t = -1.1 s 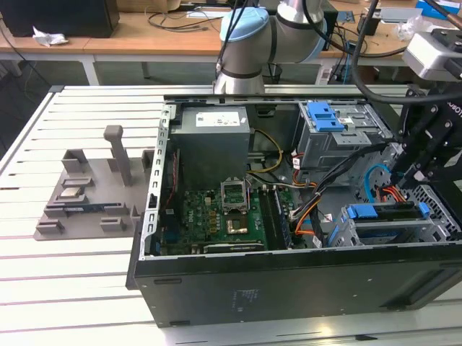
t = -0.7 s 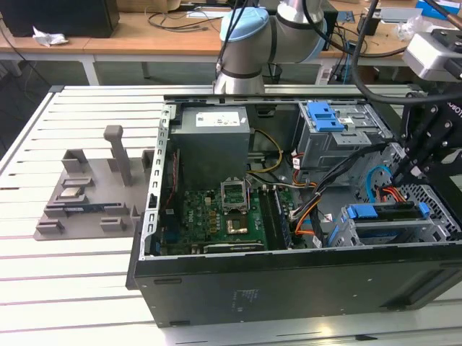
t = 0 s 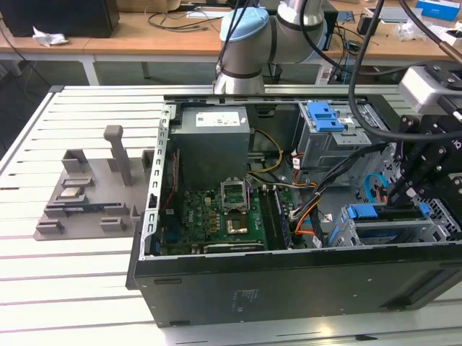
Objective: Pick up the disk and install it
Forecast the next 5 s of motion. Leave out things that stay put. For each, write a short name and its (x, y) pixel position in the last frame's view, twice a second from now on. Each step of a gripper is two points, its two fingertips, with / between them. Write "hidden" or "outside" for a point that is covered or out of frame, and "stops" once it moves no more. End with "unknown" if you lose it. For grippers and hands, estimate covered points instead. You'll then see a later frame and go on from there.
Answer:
black robot gripper: (388, 200)/(393, 204) (388, 202)/(393, 206) (389, 201)/(395, 206) (391, 197)/(398, 203) (393, 192)/(402, 200) (394, 188)/(406, 198) (399, 179)/(411, 190) (409, 164)/(420, 173) (419, 148)/(428, 157) (428, 133)/(437, 141) (436, 120)/(443, 128)

